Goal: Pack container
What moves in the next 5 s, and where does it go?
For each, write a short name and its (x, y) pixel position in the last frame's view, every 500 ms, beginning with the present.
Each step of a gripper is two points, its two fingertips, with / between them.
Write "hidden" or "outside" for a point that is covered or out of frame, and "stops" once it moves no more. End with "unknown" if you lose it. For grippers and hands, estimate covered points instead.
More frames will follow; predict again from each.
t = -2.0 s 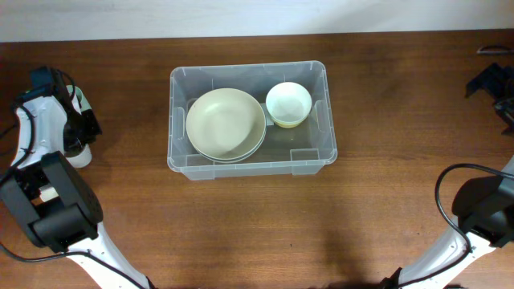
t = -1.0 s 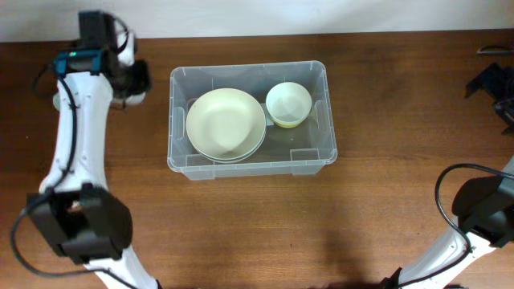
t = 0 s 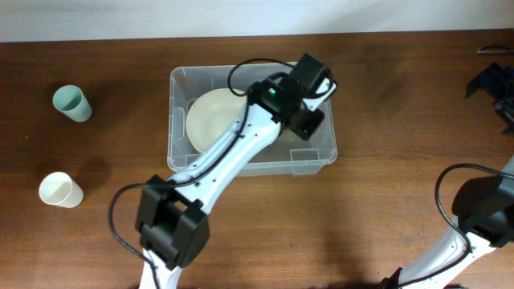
robot's left gripper: (305, 119)/(306, 119) (308, 133)/(308, 133) (306, 139)/(306, 139) (302, 135)/(311, 143) (245, 72)/(283, 93) (85, 115)/(131, 97) (75, 164)/(114, 138) (63, 169)/(95, 139) (62, 178)/(93, 148) (52, 183)/(83, 153) (63, 187)/(91, 160)

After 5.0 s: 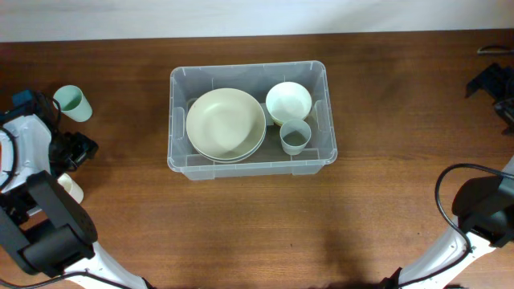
cream cup: (61, 189) (68, 189) (62, 177) hidden hidden hidden hidden (296, 133) stops
robot's left gripper: (63, 187)/(91, 160) (79, 184)/(88, 176) (78, 177)/(78, 176) (119, 54)/(119, 54) (294, 90)/(295, 90) (302, 112)/(302, 112) (304, 126)/(305, 127) (304, 127)/(308, 129) (309, 130)/(318, 135) (199, 73)/(241, 82) (29, 109)/(71, 89)

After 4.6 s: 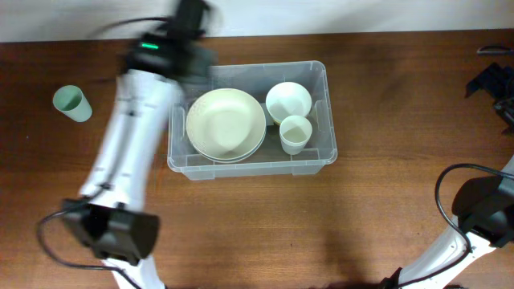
green cup: (72, 104) (72, 104) (72, 104) (73, 105) (73, 106) (89, 108) (164, 113) (239, 119) (298, 124) (297, 130) (296, 131)
robot's left gripper: (145, 66)/(191, 68) (26, 121)/(64, 99) (32, 123)/(65, 102) (42, 130)/(73, 109) (61, 118)/(64, 116) (60, 110)/(60, 109) (116, 16)/(116, 16) (289, 88)/(289, 88) (287, 114)/(287, 114) (271, 107)/(300, 123) (235, 95)/(273, 110)

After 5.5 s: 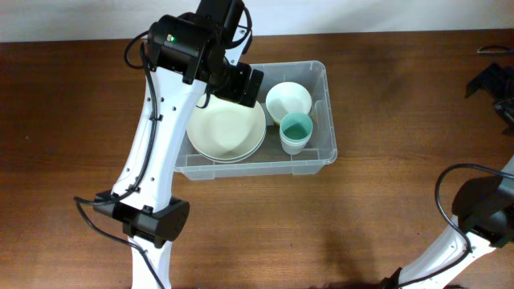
robot's left gripper: (210, 84)/(253, 96) (210, 87)/(253, 99) (229, 86)/(267, 102) (175, 115)/(216, 126) (143, 153)/(189, 161) (129, 163)/(178, 168) (128, 174)/(175, 177) (134, 181)/(178, 184) stops

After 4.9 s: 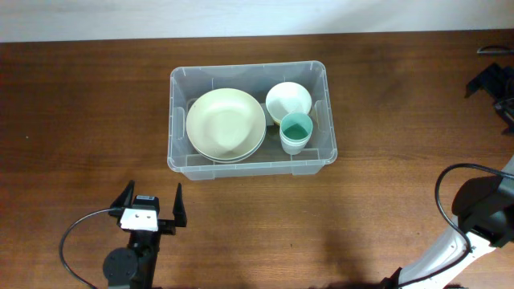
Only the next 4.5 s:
robot's right gripper: (469, 97)/(501, 129) (450, 62)/(497, 89) (414, 113)/(466, 131) (385, 158)/(429, 165) (373, 174)/(417, 176) (362, 178)/(407, 172) (356, 178)/(399, 172) stops

